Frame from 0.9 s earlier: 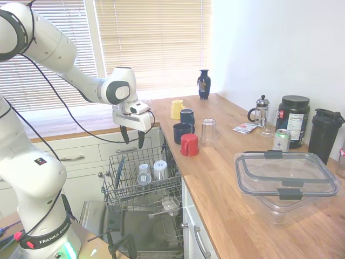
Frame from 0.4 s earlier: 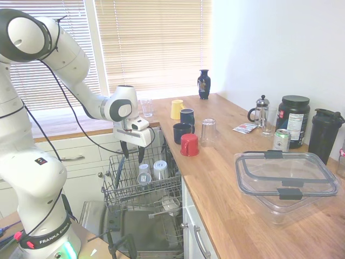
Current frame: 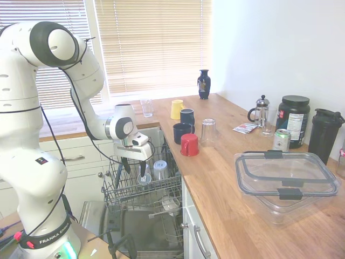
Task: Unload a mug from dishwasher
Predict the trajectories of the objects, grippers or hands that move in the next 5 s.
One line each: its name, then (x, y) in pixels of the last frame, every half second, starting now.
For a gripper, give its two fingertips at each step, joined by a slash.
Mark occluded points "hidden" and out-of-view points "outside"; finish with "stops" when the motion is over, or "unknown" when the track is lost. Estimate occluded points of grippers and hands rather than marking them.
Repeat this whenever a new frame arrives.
gray mug: (144, 184) (144, 184) (144, 184) (144, 184) (144, 184) (144, 184) (144, 184) (144, 183) (143, 176) (142, 169) (140, 152)
gripper: (143, 176)/(130, 173) (146, 182)/(133, 181) (146, 193)/(132, 190) (146, 196)/(132, 193) (147, 192)/(134, 189) (143, 191)/(134, 189) (140, 190)/(138, 190) (140, 190)/(139, 190) (139, 182)/(138, 182) (137, 177)/(136, 177) (135, 164)/(134, 163)

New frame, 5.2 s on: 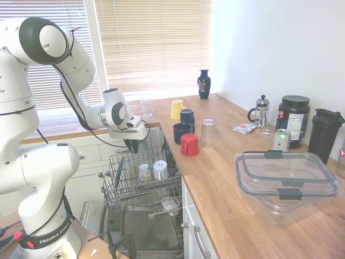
gray mug: (140, 144) (138, 125) (146, 120) (155, 120) (162, 123) (167, 124) (170, 125) stops
gripper: (135, 150)/(134, 150) (134, 133)/(133, 133) (141, 127)/(140, 127) (150, 128)/(149, 127) (157, 129)/(156, 129) (163, 131)/(162, 131) (165, 134)/(164, 134) (167, 133)/(166, 133) (167, 134)/(166, 133) (170, 135)/(165, 133) (168, 129)/(159, 126)

